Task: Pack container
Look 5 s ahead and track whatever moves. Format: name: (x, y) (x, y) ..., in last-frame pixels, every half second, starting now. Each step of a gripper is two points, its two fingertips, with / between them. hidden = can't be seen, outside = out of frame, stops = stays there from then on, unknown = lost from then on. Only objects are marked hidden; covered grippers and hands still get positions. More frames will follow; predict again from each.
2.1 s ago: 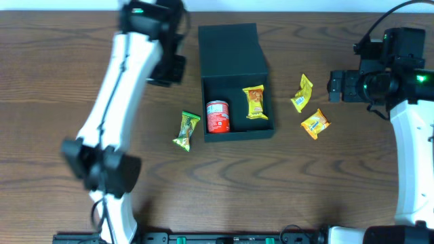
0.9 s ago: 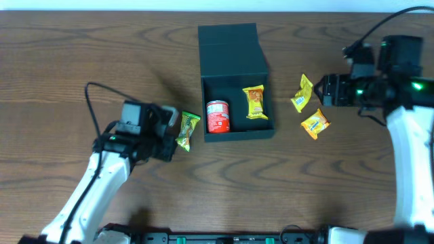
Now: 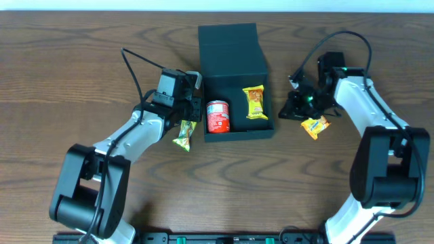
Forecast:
left gripper: (199, 111)/(198, 115) (201, 102)/(200, 106) (202, 102)/(201, 106) (203, 105)/(202, 108) (196, 114)/(194, 117) (187, 136)/(178, 134) (194, 136)/(182, 132) (199, 137)/(186, 131) (198, 136)/(188, 131) (197, 136)/(187, 131) (196, 134)/(185, 129)
right gripper: (279, 113)/(279, 117) (270, 115)/(270, 118) (271, 112)/(271, 115) (273, 108)/(273, 112) (285, 102)/(285, 105) (283, 108)/(284, 112) (284, 110)/(285, 114) (284, 112)/(285, 116) stops

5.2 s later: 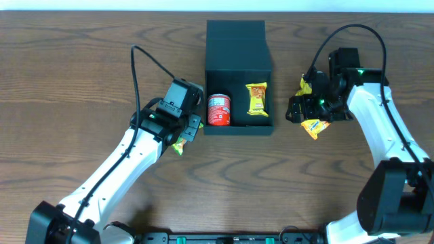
green snack packet: (186, 136) (187, 136) (188, 136) (188, 136) (184, 134) (190, 114) (210, 99) (241, 94) (249, 94) (242, 97) hidden
left gripper: (196, 134)/(184, 127) (194, 136)/(183, 129) (196, 139)/(186, 130) (195, 137)/(187, 131) (191, 135)/(185, 129) (195, 118)/(190, 112) (214, 103)/(208, 98) (246, 95)/(239, 93) (257, 94)/(248, 91) (253, 99)/(242, 94) (250, 104)/(238, 97)
right gripper: (286, 115)/(287, 119) (286, 115)/(287, 119) (286, 115)/(287, 119) (286, 115)/(287, 119) (286, 115)/(287, 119) (286, 115)/(287, 119) (292, 111)/(292, 115) (303, 104)/(304, 108) (307, 101)/(308, 105) stops

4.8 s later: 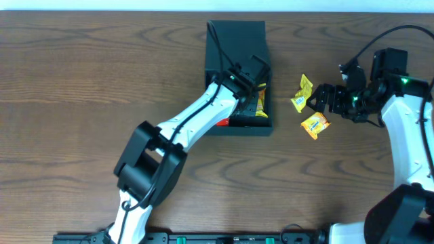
left gripper: (250, 103)/(238, 97) (250, 104)/(237, 98) (247, 108)/(235, 102) (252, 107)/(239, 100) (229, 102)/(216, 96) (167, 96)/(160, 86) (135, 108)/(136, 91) (139, 139)/(144, 122) (143, 166)/(151, 148) (147, 184)/(156, 165) (149, 188)/(159, 168)
right gripper: (307, 100)/(307, 104) (307, 100)/(307, 104) (307, 100)/(307, 104) (313, 104)/(317, 109) (314, 104)/(326, 115) (307, 105)/(331, 123) (303, 110)/(326, 128) (302, 108)/(324, 127) (302, 111)/(324, 125) (302, 115)/(323, 126) (304, 119)/(321, 127)

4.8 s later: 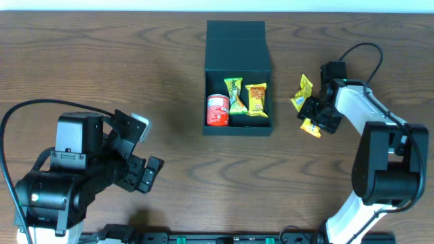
orange cracker packet: (313, 123) (314, 125) (307, 125) (279, 82) (253, 54) (234, 56) (226, 72) (219, 86) stops
right gripper: (303, 117)/(321, 127) (306, 121)/(321, 127) (300, 122)/(315, 124) (272, 86)/(285, 82) (254, 69)/(258, 58) (234, 66)/(240, 56) (225, 79)/(231, 70) (220, 90)/(226, 82) (240, 85)/(249, 83) (260, 80)/(272, 84) (276, 81)/(292, 90)

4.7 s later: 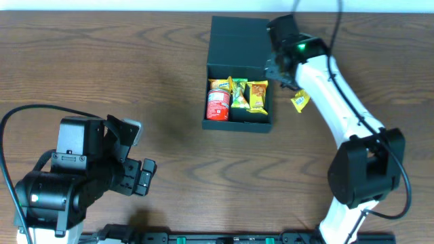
yellow snack packet: (302, 94) (302, 94) (302, 94) (303, 94) (304, 97) (302, 83) (275, 97) (253, 108) stops
right gripper: (269, 77)/(282, 85) (282, 84)/(300, 94) (293, 89)/(313, 101) (296, 91)/(309, 98) (298, 96)/(308, 100) (296, 83)/(306, 85) (274, 87)/(285, 91) (256, 92)/(268, 99) (252, 102)/(264, 108) (248, 106)/(260, 112) (247, 110)/(258, 115)

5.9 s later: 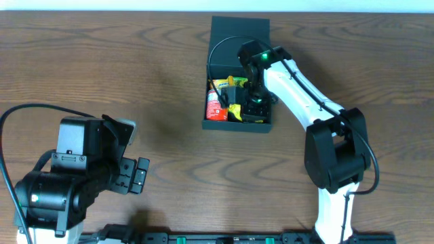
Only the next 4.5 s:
left gripper: (142, 187)/(147, 165) (142, 186)/(147, 164) (142, 186)/(147, 163) (142, 186)/(147, 164) (142, 186)/(147, 164) (142, 186)/(147, 164) (142, 183)/(147, 160) (148, 158)/(153, 137) (168, 94)/(172, 79) (185, 41)/(190, 29)
right gripper: (248, 115)/(257, 117) (244, 109)/(253, 110) (241, 103)/(249, 104) (239, 98)/(246, 100) (239, 102)/(247, 105) (242, 110)/(250, 113) (244, 103)/(251, 105) (260, 78)/(267, 80) (292, 40)/(295, 43) (299, 10)/(299, 15)

